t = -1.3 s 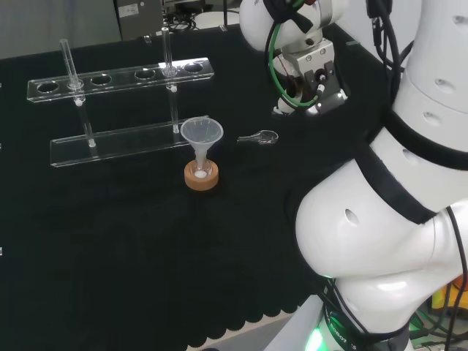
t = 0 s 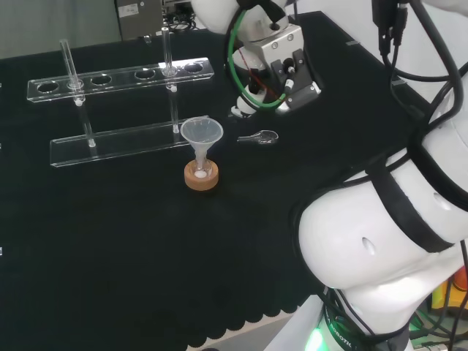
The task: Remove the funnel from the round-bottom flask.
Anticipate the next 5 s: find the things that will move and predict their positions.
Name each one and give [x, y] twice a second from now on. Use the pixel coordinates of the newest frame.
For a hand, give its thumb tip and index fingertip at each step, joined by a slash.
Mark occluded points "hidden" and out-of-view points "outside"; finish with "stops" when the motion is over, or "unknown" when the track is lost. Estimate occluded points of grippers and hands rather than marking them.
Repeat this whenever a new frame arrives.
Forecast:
translucent plastic funnel: [202, 137] [202, 137] [202, 137] [202, 137] [202, 137] [202, 137] [202, 137] [202, 137] [202, 137] [202, 136] [204, 126]
white robot hand: [231, 116]/[240, 86] [211, 128]/[211, 82] [204, 139]/[197, 85] [203, 145]/[193, 94] [200, 151]/[189, 99] [199, 151]/[188, 99] [198, 156]/[186, 106] [199, 161]/[184, 113] [200, 161]/[185, 121] [202, 157]/[188, 125] [204, 148]/[194, 120]

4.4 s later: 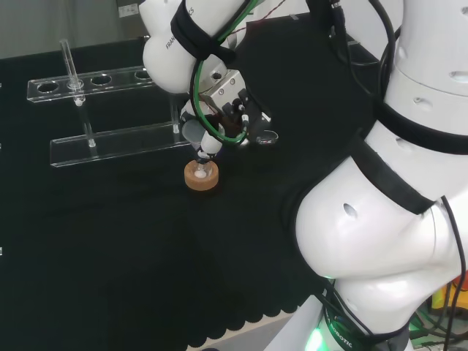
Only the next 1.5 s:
translucent plastic funnel: [202, 138] [204, 128] [205, 118] [207, 110]
white robot hand: [201, 159]/[187, 126] [203, 149]/[193, 121] [205, 140]/[199, 115] [207, 132]/[203, 111]

